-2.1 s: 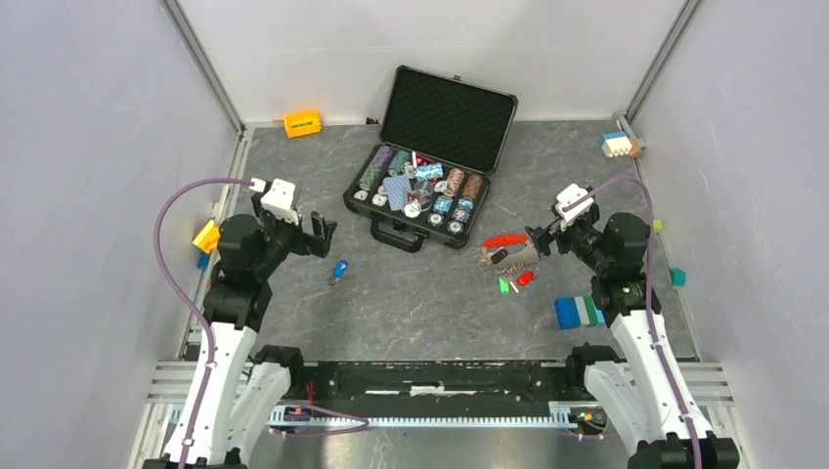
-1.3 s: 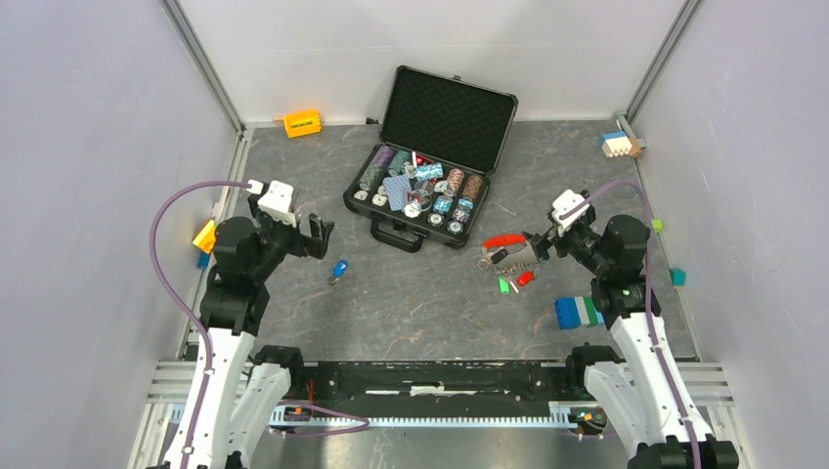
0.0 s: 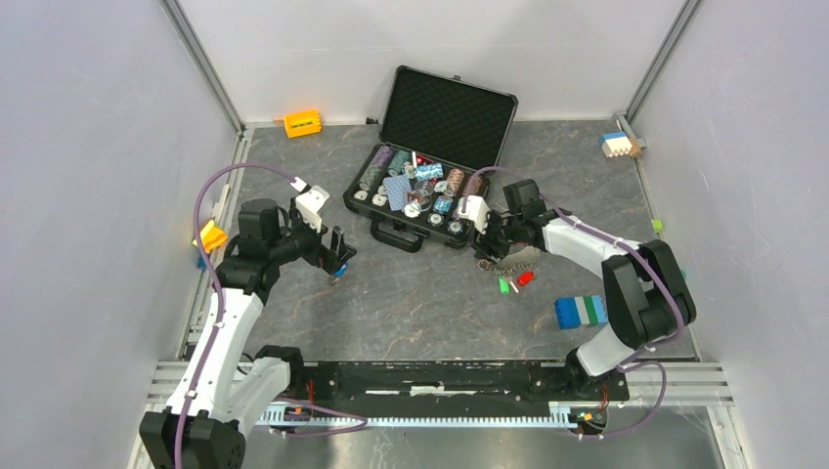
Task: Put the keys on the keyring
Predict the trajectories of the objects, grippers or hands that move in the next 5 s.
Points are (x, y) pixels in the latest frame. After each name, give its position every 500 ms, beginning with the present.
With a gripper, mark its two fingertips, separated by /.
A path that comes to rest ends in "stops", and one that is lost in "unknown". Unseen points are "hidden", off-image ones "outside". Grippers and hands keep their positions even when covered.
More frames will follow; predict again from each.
red-handled keyring with tagged keys: (510, 258) (510, 258) (510, 258) (510, 258) (510, 258) (510, 258) (510, 258) (510, 258) (510, 257) (486, 256) (450, 254)
robot's left gripper: (328, 230)/(354, 249) (329, 230)/(355, 250) (329, 232)/(355, 252) (329, 232)/(355, 252) (331, 233)/(356, 253) (337, 237)/(361, 258) (342, 238)/(364, 260) (342, 238)/(365, 260) (344, 240)/(366, 261) (360, 220)/(380, 243) (414, 220)/(424, 250)
robot's right gripper: (476, 255)/(480, 237) (474, 262)/(478, 245) (473, 259)/(476, 243) (476, 260)/(478, 249) (475, 256)/(475, 253) (473, 256)/(474, 254) (474, 256)/(475, 249) (474, 261)/(474, 255) (471, 256)/(471, 256) (465, 241)/(465, 241) (448, 227)/(448, 227)

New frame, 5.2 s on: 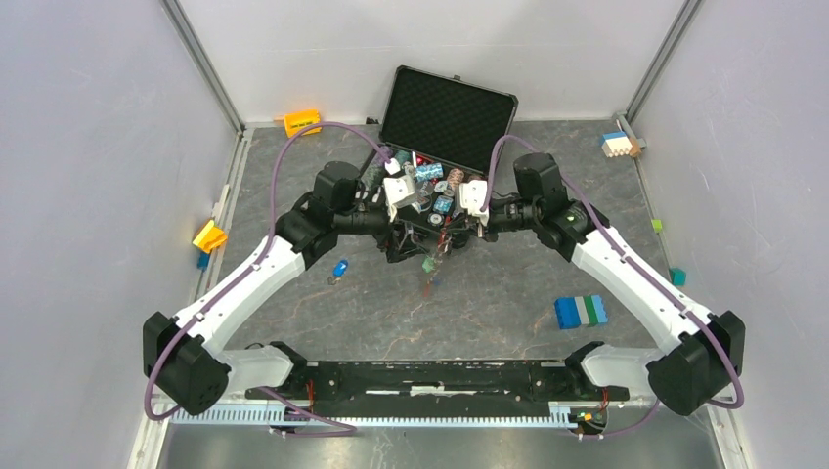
red-handled keyring with tagged keys: (438, 254) (434, 262) (432, 268) (434, 269) (441, 265) (436, 266) stops
robot's left gripper: (420, 217)/(429, 248) (434, 226)/(437, 246) (432, 240)/(434, 257) (435, 243)/(435, 253) (437, 247)/(437, 252) (438, 248)/(438, 248) (434, 258)/(434, 258) (437, 259)/(437, 259) (438, 259)/(438, 259) (438, 258)/(438, 258) (435, 246)/(436, 268)
robot's right gripper: (445, 228)/(445, 228) (439, 244)/(439, 244) (439, 244)/(439, 244) (437, 244)/(437, 244) (436, 243)/(436, 243) (436, 244)/(436, 244) (438, 252)/(437, 236) (444, 263)/(441, 248) (441, 258)/(440, 252) (440, 254)/(440, 254) (436, 249)/(436, 249)

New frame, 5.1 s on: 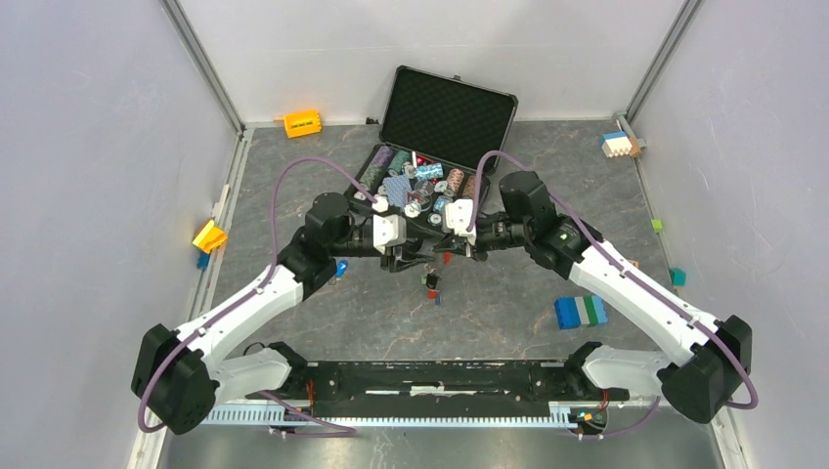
robot's left gripper: (434, 237)/(435, 258) (428, 242)/(428, 252) (429, 243)/(430, 253) (435, 250)/(435, 252) (433, 253)/(433, 253) (431, 256)/(431, 256) (431, 258)/(431, 258) (432, 259)/(432, 259) (432, 259)/(432, 259) (431, 236)/(431, 259) (433, 243)/(433, 257)
robot's right gripper: (434, 248)/(434, 248) (435, 248)/(435, 248) (434, 247)/(434, 247) (433, 247)/(433, 247) (437, 255)/(437, 240) (437, 268)/(436, 253) (433, 263)/(433, 260) (433, 262)/(433, 262) (433, 261)/(433, 261) (439, 249)/(439, 249) (441, 247)/(441, 247)

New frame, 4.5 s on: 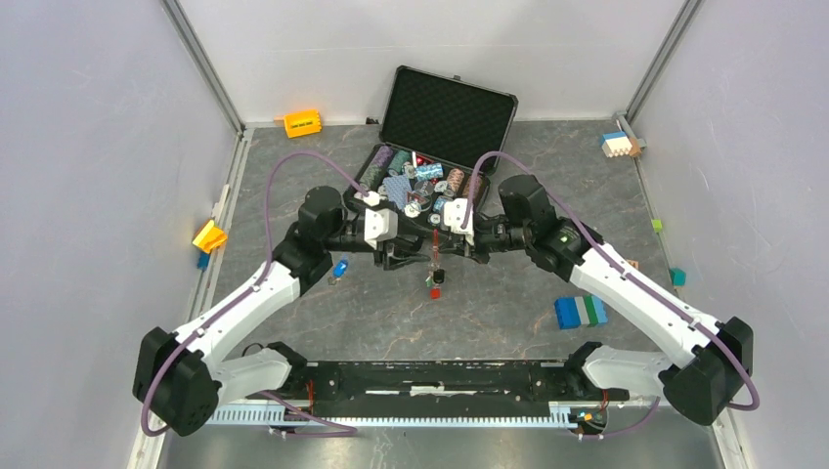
red-handled keyring with tagged keys: (435, 263) (435, 266) (434, 271) (431, 275) (428, 276) (425, 276) (428, 279) (429, 279) (430, 274) stops
robot's left gripper: (430, 234)/(430, 257) (434, 243)/(433, 258) (437, 252)/(437, 253) (431, 258)/(431, 258) (427, 260)/(427, 260) (427, 260)/(427, 260) (428, 262)/(428, 262) (428, 263)/(428, 263) (427, 260)/(427, 273) (430, 237)/(430, 256) (432, 247)/(432, 256)
robot's right gripper: (439, 249)/(439, 249) (441, 247)/(441, 247) (439, 249)/(439, 249) (441, 264)/(441, 250) (434, 269)/(433, 254) (430, 269)/(429, 262) (429, 267)/(428, 261) (429, 264)/(429, 263) (433, 261)/(433, 261) (437, 247)/(437, 247) (437, 248)/(437, 248)

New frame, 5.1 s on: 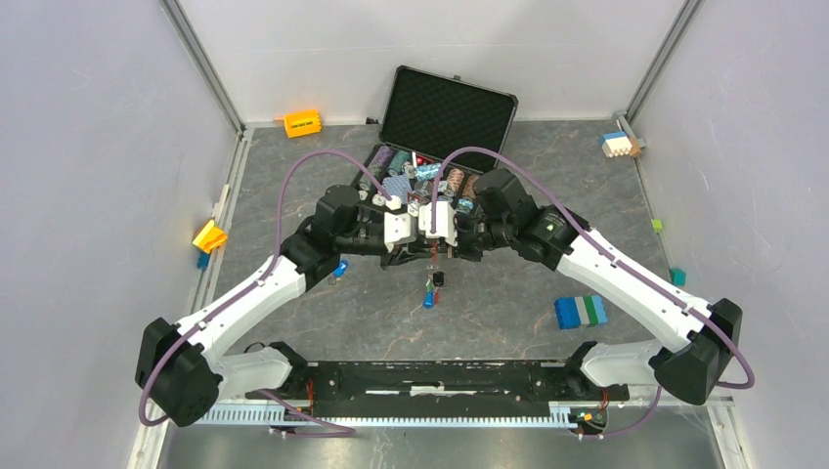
robot's left gripper: (433, 247)/(433, 254) (435, 251)/(435, 251) (430, 270)/(430, 270) (431, 269)/(431, 269) (432, 270)/(432, 270) (431, 271)/(431, 271) (432, 270)/(432, 270) (432, 270)/(432, 270) (432, 267)/(432, 267) (430, 249)/(430, 282) (416, 241)/(419, 276)
robot's right gripper: (437, 249)/(437, 249) (437, 249)/(437, 248) (438, 277)/(437, 261) (432, 276)/(431, 266) (432, 273)/(431, 266) (434, 272)/(433, 265) (432, 272)/(432, 267) (432, 272)/(432, 268) (433, 268)/(433, 268) (437, 261)/(437, 261) (447, 267)/(447, 267)

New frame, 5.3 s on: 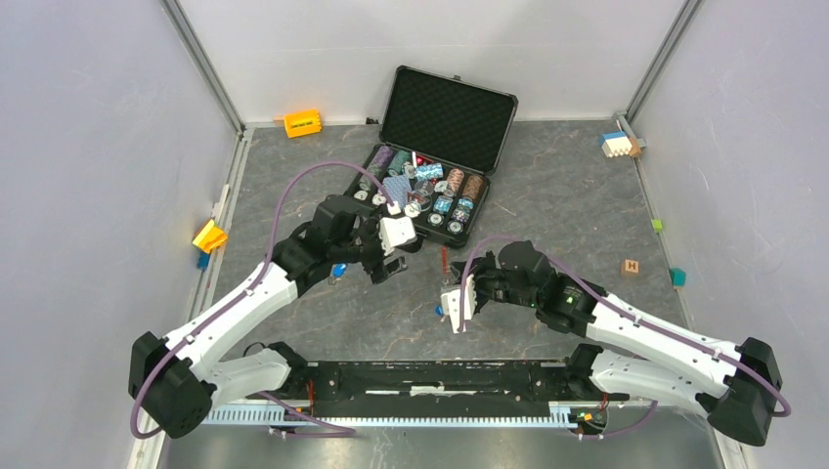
robot's left gripper: (397, 234)/(407, 266) (339, 245)/(358, 272) (328, 269)/(339, 282) (329, 275)/(337, 285) (336, 276)/(336, 277) (339, 264)/(346, 273) (346, 266)/(355, 284) (352, 269)/(354, 274) (360, 266)/(361, 268) (335, 271)/(341, 285) (336, 274)/(338, 281)
robot's right gripper: (450, 266)/(450, 266) (446, 270)/(446, 270) (443, 276)/(443, 276) stops

